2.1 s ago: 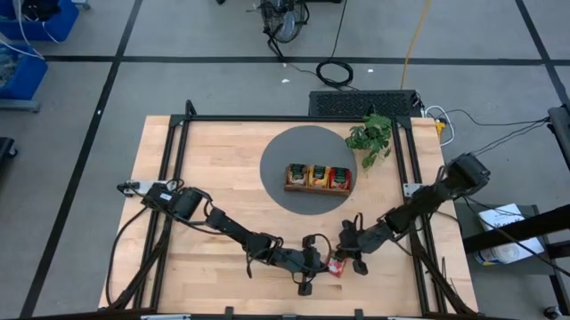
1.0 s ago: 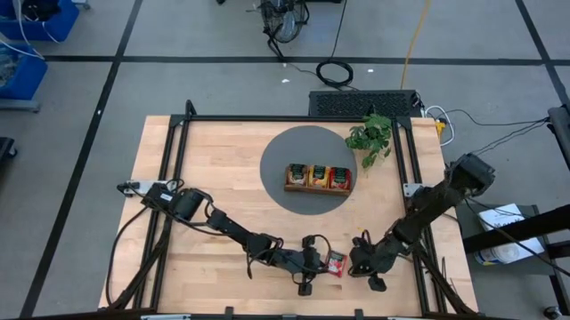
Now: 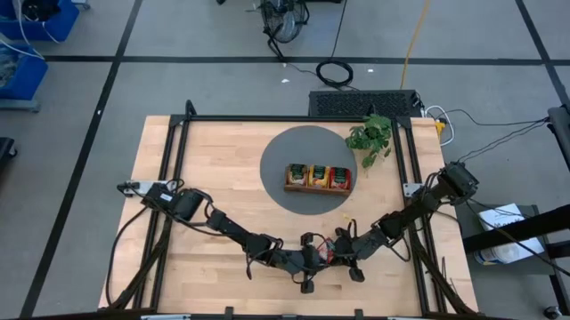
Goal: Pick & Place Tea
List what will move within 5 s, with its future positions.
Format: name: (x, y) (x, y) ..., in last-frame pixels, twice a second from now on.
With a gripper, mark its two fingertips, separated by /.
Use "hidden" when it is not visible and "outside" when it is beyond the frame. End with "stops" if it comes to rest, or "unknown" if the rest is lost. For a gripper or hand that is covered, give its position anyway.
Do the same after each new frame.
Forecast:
robot's left gripper: (330, 265)/(330, 267) (325, 254)/(325, 256) (322, 252)/(322, 254) (322, 252)/(323, 254) (324, 249)/(324, 251) (328, 253)/(328, 255) (331, 254)/(331, 256) (323, 251)/(323, 252) stops
robot's right gripper: (329, 264)/(329, 264) (334, 265)/(334, 265) (340, 249)/(341, 243) stops

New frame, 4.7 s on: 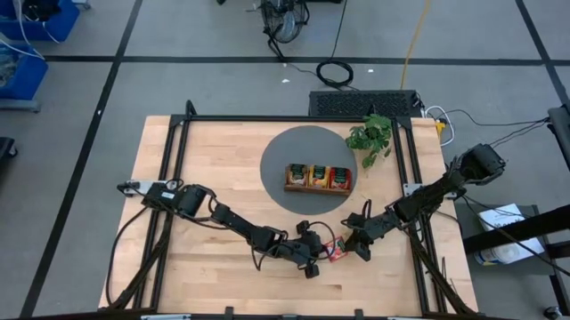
red tea packet: (336, 250) (336, 250) (336, 250) (337, 250) (339, 248) (336, 249) (328, 252) (324, 253) (325, 253) hidden hidden
robot's left gripper: (321, 249)/(322, 250) (321, 249)/(322, 250) (322, 249)/(323, 251) (324, 250)/(324, 251) (325, 254)/(325, 256) (325, 257)/(325, 259) (327, 244)/(328, 258) (327, 241)/(329, 261) (329, 244)/(330, 248) stops
robot's right gripper: (344, 250)/(344, 246) (342, 250)/(343, 243) (343, 247)/(344, 243) (343, 244)/(343, 244) (343, 244)/(343, 244) (347, 239)/(347, 239) (337, 250)/(337, 250) (331, 251)/(331, 251) (333, 250)/(333, 250) (332, 251)/(332, 251) (345, 251)/(344, 245)

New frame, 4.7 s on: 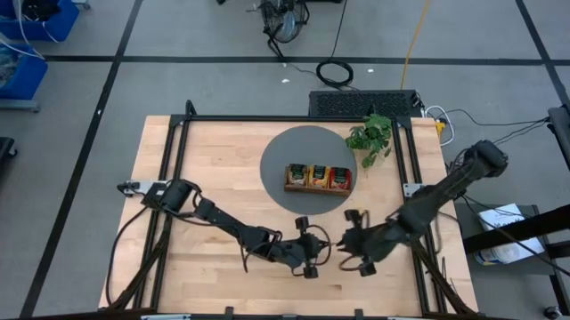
red tea packet: hidden hidden (324, 246) (323, 246) (325, 249) hidden hidden hidden hidden hidden (340, 175)
robot's left gripper: (329, 243)/(329, 243) (334, 244)/(334, 244) (335, 243)/(335, 243) (333, 243)/(333, 243) (328, 246)/(329, 249) (313, 274)/(312, 274) (310, 272)/(310, 273) (310, 270)/(309, 272) (310, 269)/(310, 271) (310, 270)/(310, 272) (312, 262)/(312, 264)
robot's right gripper: (336, 251)/(336, 248) (344, 250)/(343, 238) (336, 249)/(335, 237) (333, 246)/(333, 246) (339, 244)/(339, 244) (345, 222)/(345, 222) (341, 181)/(341, 181) (340, 180)/(340, 180) (340, 183)/(340, 183) (340, 183)/(340, 176) (340, 180)/(341, 171)

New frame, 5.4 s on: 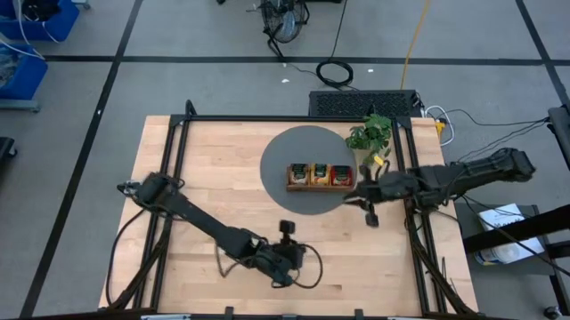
robot's left gripper: (308, 249)/(308, 251) (270, 219)/(269, 221) (261, 204)/(261, 205) (227, 194)/(227, 194) (225, 198)/(225, 198) stops
robot's right gripper: (343, 199)/(343, 196) (345, 221)/(345, 221) (357, 207)/(357, 207) (360, 196)/(360, 196) stops

